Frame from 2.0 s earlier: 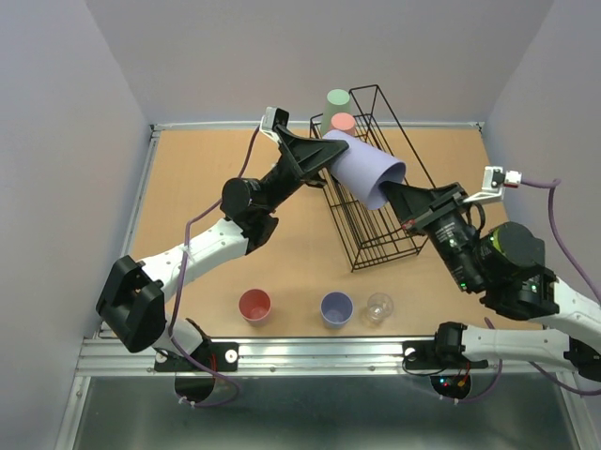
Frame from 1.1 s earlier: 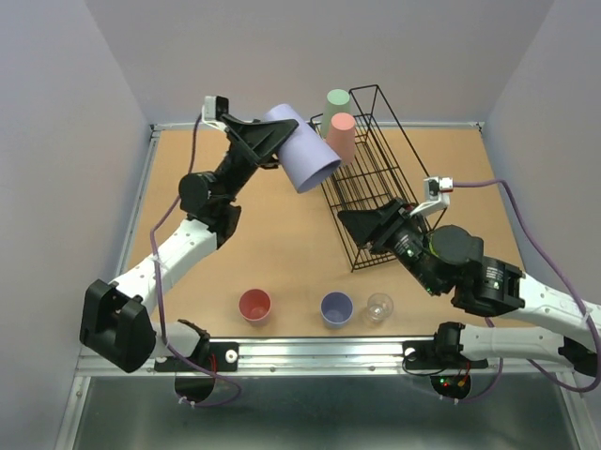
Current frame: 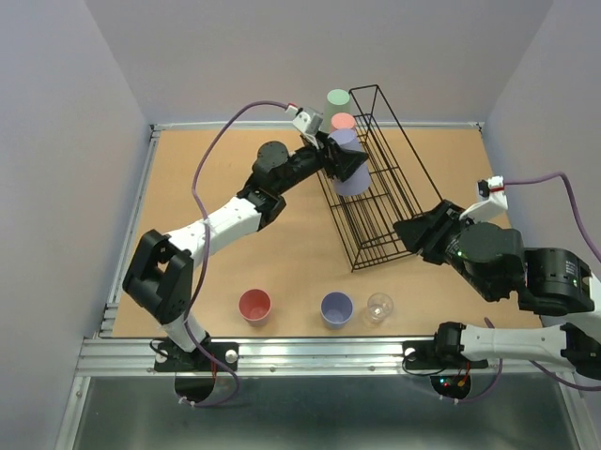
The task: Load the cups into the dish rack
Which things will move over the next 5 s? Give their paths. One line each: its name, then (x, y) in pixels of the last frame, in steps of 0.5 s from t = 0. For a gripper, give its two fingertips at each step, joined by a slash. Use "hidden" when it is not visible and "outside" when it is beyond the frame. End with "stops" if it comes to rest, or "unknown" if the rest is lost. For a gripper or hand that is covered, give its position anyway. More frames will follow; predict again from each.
robot's left gripper: (350, 140)/(368, 153) (354, 145)/(373, 162) (357, 142)/(376, 159) (350, 139)/(370, 154) (348, 142)/(370, 158) (342, 142)/(367, 160) (336, 144)/(362, 162) (322, 143)/(352, 161) (299, 177)/(328, 194) (280, 209)/(309, 217) (272, 223)/(300, 229)
robot's right gripper: (397, 221)/(411, 226) (405, 223)/(419, 228) (418, 219)/(432, 224) (419, 218)/(433, 223) (422, 218)/(436, 223) (422, 220)/(435, 225) (419, 225)/(433, 230) (398, 249)/(413, 252) (380, 289)/(395, 291) (363, 304)/(378, 305) (365, 312)/(374, 313)

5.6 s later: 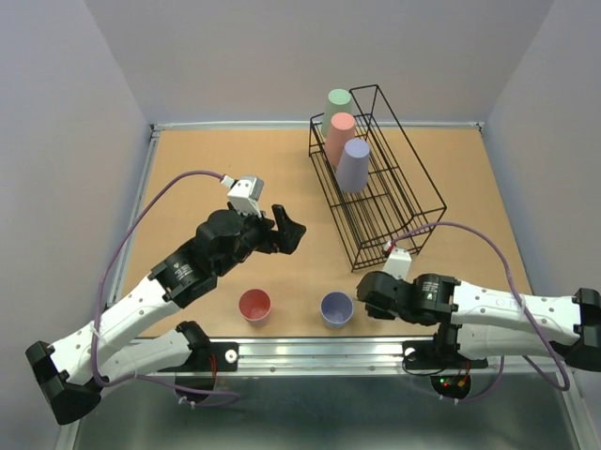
clear glass cup: hidden (395, 262) (410, 230) (407, 218) (407, 212) (412, 211) (410, 212) (400, 212) (390, 208) (367, 189) (360, 201)
robot's left gripper: (275, 222)/(304, 228) (306, 178)/(333, 187) (354, 189)/(364, 192) (376, 193)/(380, 195) (393, 194)/(392, 199) (403, 203)/(402, 207) (403, 199)/(402, 202) (402, 199)/(401, 201) (384, 190)/(391, 193) (357, 173)/(373, 180) (352, 188)/(369, 197)
robot's right gripper: (370, 305)/(370, 305) (395, 255)/(395, 255) (410, 221)/(410, 221) (407, 210)/(407, 210) (398, 208)/(398, 208) (417, 204)/(417, 204) (401, 208)/(401, 208) (405, 207)/(405, 207) (412, 212)/(413, 216) (392, 225)/(406, 233) (405, 236)/(420, 246)

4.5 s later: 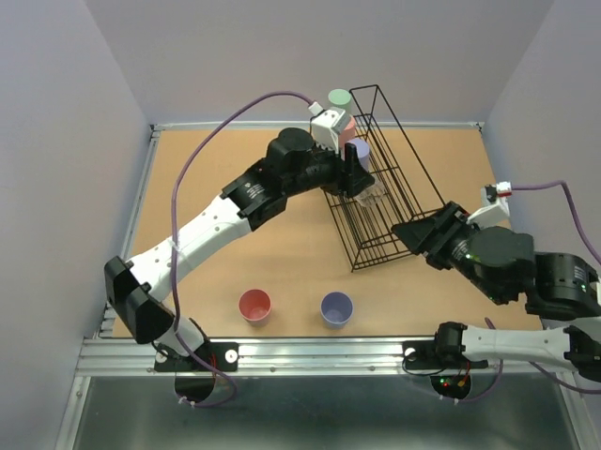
clear glass cup: (367, 188) (360, 201) (364, 197) (363, 200) (361, 200) (360, 198) hidden hidden hidden hidden (352, 188)
robot's left gripper: (356, 173)/(373, 180) (352, 188)/(369, 197) (363, 176)/(379, 186) (359, 186)/(375, 196) (353, 184)/(370, 194) (353, 179)/(370, 188) (351, 177)/(368, 186) (346, 179)/(365, 188) (341, 178)/(365, 190) (337, 177)/(361, 189) (332, 167)/(359, 178)
robot's right gripper: (392, 225)/(406, 233) (405, 236)/(420, 246) (402, 238)/(418, 248) (404, 238)/(419, 248) (404, 238)/(419, 248) (404, 240)/(419, 250) (407, 241)/(422, 251) (409, 244)/(423, 254) (409, 246)/(424, 255) stops

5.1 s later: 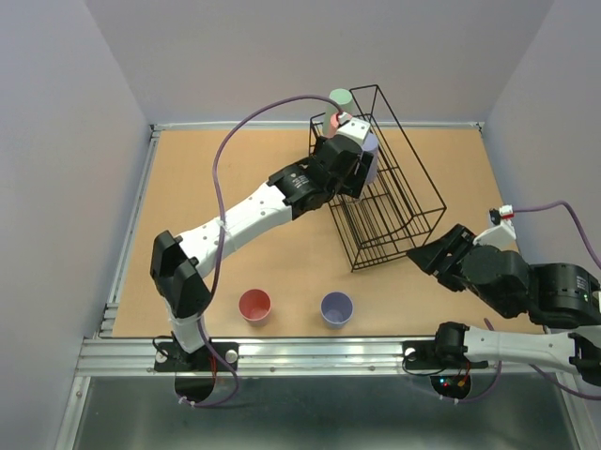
lavender cup: (336, 309) (336, 309) (336, 310) (338, 310) (339, 293) (345, 255) (352, 232) (356, 236) (357, 237) (355, 237) (354, 223)
robot's left gripper: (330, 170)/(357, 180) (302, 220)/(324, 230) (318, 295)/(336, 308) (323, 302)/(331, 308) (325, 301)/(325, 301) (318, 234)/(318, 234) (333, 230)/(333, 230) (334, 231)/(334, 231) (335, 231)/(335, 231) (336, 231)/(336, 231) (326, 228)/(338, 227)
robot's right gripper: (408, 250)/(422, 259) (384, 264)/(401, 270) (368, 274)/(385, 278) (372, 276)/(388, 281) (373, 274)/(392, 281) (376, 250)/(389, 257) (358, 245)/(367, 245) (379, 233)/(379, 233) (359, 237)/(364, 236) (366, 235)/(368, 234) (364, 229)/(372, 230)

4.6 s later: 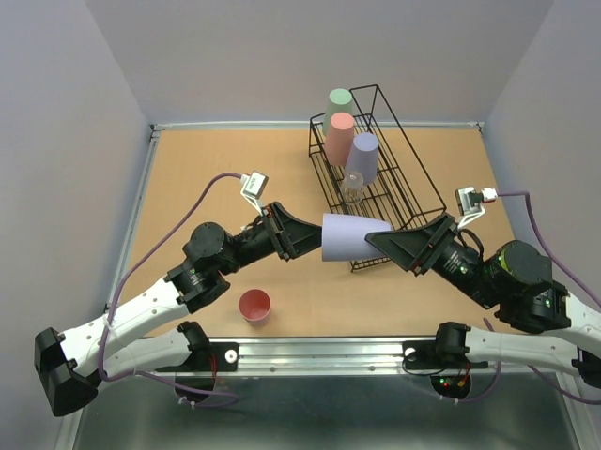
lavender cup: (355, 237) (353, 218) (353, 208) (390, 183) (377, 195) (372, 206) (372, 211) (372, 212) (371, 217) stops
robot's left gripper: (335, 231)/(336, 231) (317, 229)/(332, 227) (289, 238)/(309, 235) (286, 235)/(306, 232) (281, 234)/(299, 232) (278, 237)/(296, 235) (276, 239)/(294, 237) (275, 239)/(293, 237) (275, 241)/(293, 239) (275, 242)/(293, 240) (270, 255)/(287, 252)
robot's right gripper: (365, 234)/(368, 234) (362, 221)/(375, 224) (347, 198)/(376, 203) (389, 170)/(419, 175) (371, 180)/(399, 183) (367, 198)/(394, 201) (367, 200)/(393, 202) (366, 202)/(392, 203) (365, 207)/(391, 208) (358, 209)/(393, 209) (355, 178)/(393, 180)

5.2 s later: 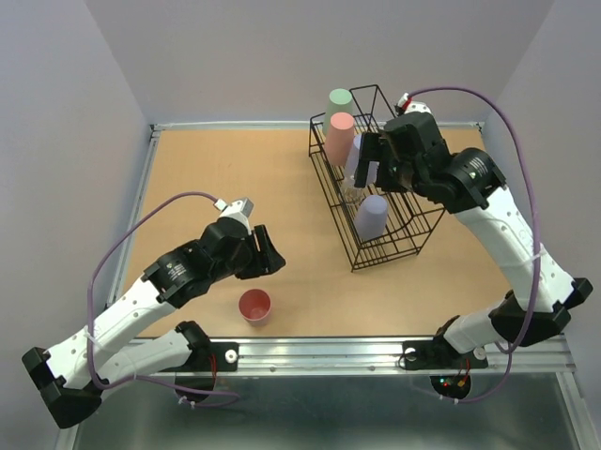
pink cup: (254, 307) (254, 307) (254, 307) (261, 305) (311, 228) (334, 157) (341, 148) (342, 146) (344, 149) (347, 156) (347, 156)
robot's left gripper: (266, 265)/(284, 262) (255, 290)/(274, 286) (259, 298)/(277, 296) (278, 302)/(278, 302) (312, 229)/(312, 229) (321, 161)/(321, 161) (326, 160)/(326, 160) (327, 161)/(327, 161) (327, 159)/(327, 159) (330, 166)/(330, 166) (329, 173)/(334, 174)
robot's right gripper: (359, 175)/(397, 177) (373, 183)/(411, 187) (384, 194)/(421, 198) (390, 195)/(427, 200) (375, 177)/(410, 183) (368, 141)/(388, 153) (355, 138)/(372, 153) (356, 130)/(365, 141) (353, 128)/(362, 139) stops

